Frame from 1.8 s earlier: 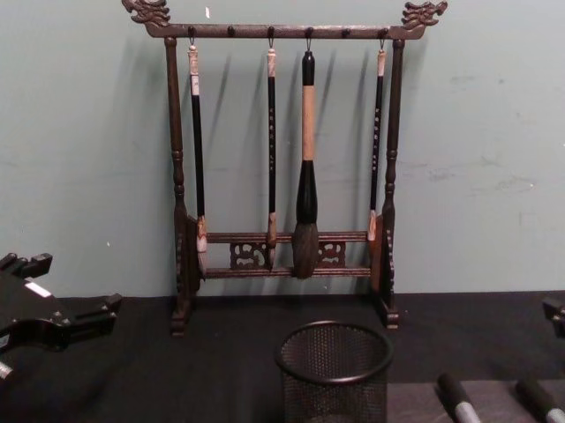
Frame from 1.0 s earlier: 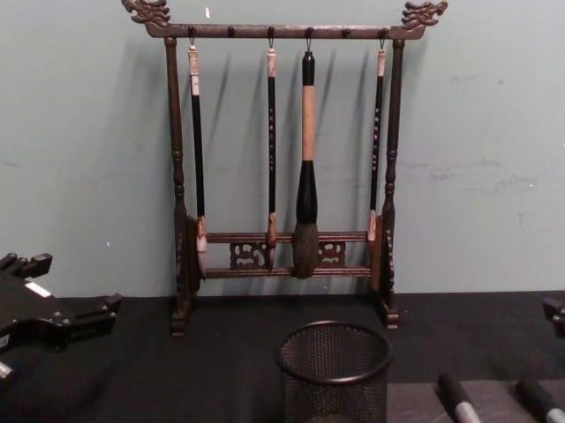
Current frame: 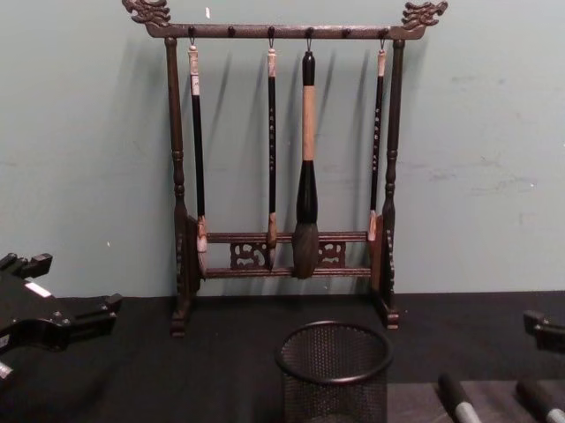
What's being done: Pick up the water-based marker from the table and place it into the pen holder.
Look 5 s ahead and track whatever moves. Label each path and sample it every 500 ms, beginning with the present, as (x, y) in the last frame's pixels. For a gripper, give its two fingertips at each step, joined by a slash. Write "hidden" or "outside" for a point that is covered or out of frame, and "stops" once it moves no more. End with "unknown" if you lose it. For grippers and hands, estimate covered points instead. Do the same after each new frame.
silver marker with black cap: (561, 419) (561, 419) (561, 419) (561, 419) (562, 421) (563, 406) (563, 341) (485, 304) (406, 268) (357, 246) (343, 249)
robot's right gripper: (532, 313)/outside (530, 387)/outside (531, 418)/outside outside (556, 416)/outside (559, 390)/outside (553, 329)/outside (479, 274)/(490, 269) (362, 227)/(372, 221) (339, 225)/(349, 219) (319, 227)/(330, 221)

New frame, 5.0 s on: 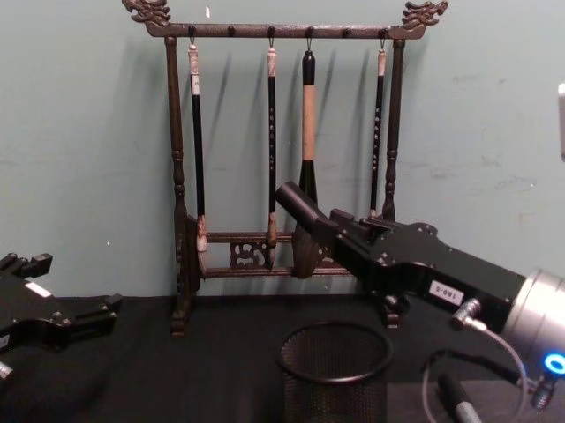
silver marker with black cap: (343, 249) (325, 266) (311, 281) (306, 281) (301, 284) (297, 319) (320, 363) stops
robot's right gripper: (319, 227)/(330, 221) (294, 239)/(305, 234) (290, 259)/(301, 254) (285, 260)/(296, 255) (277, 260)/(288, 254) (277, 263)/(289, 256) (259, 269)/(301, 248) (256, 285)/(307, 256) (297, 264)/(349, 239) (342, 245)/(399, 225) (421, 263)/(481, 255)

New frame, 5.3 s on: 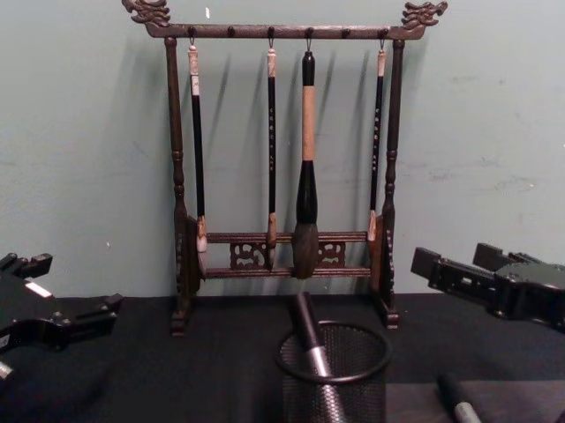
robot's right gripper: (420, 262)/(479, 254) (419, 274)/(479, 270) (426, 319)/(491, 309) (434, 362)/(500, 350) (431, 400)/(497, 383) (433, 418)/(499, 398) outside/(500, 407) outside/(499, 410) outside/(490, 412) (461, 421)/(475, 417) (461, 421)/(475, 417)

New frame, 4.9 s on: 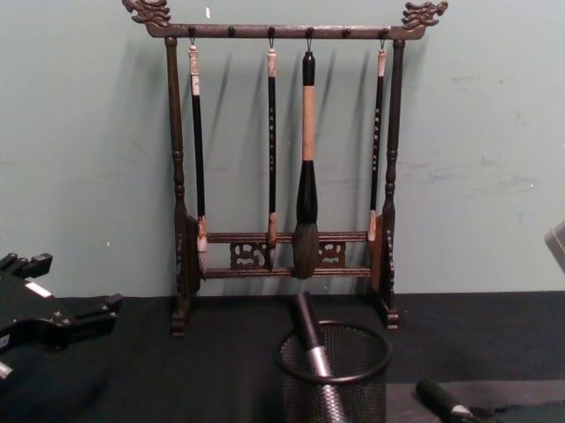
silver marker with black cap: (470, 420) (471, 405) (474, 357) (453, 320) (406, 295) (350, 285) (330, 286) (316, 290) (313, 293) (319, 287) (319, 274)
robot's right gripper: (461, 421)/(475, 417) (460, 405)/(473, 400) (465, 346)/(479, 340) (440, 312)/(453, 305) (398, 282)/(411, 275) (333, 275)/(346, 267) (312, 276)/(325, 269) (298, 280)/(311, 273) (296, 283)/(309, 277) (301, 278)/(314, 272) (306, 260)/(318, 254)

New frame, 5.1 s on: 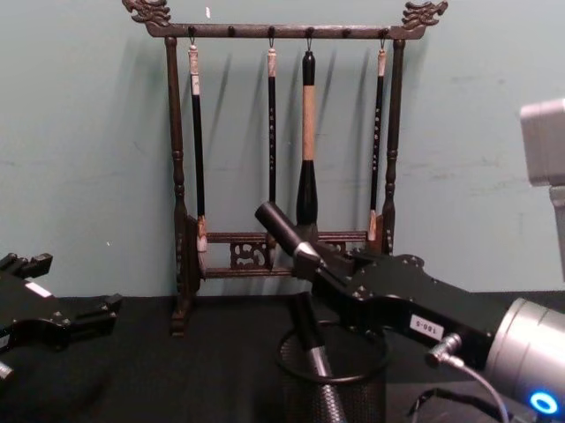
silver marker with black cap: (319, 271) (312, 278) (305, 281) (299, 284) (307, 300) (343, 360) stops
robot's right gripper: (304, 261)/(317, 254) (296, 268)/(308, 262) (288, 275)/(300, 269) (282, 273)/(295, 267) (282, 274)/(295, 267) (264, 281)/(306, 259) (272, 286)/(330, 256) (330, 291)/(391, 262) (423, 295)/(491, 275) (434, 324)/(504, 310) (436, 325)/(506, 312)

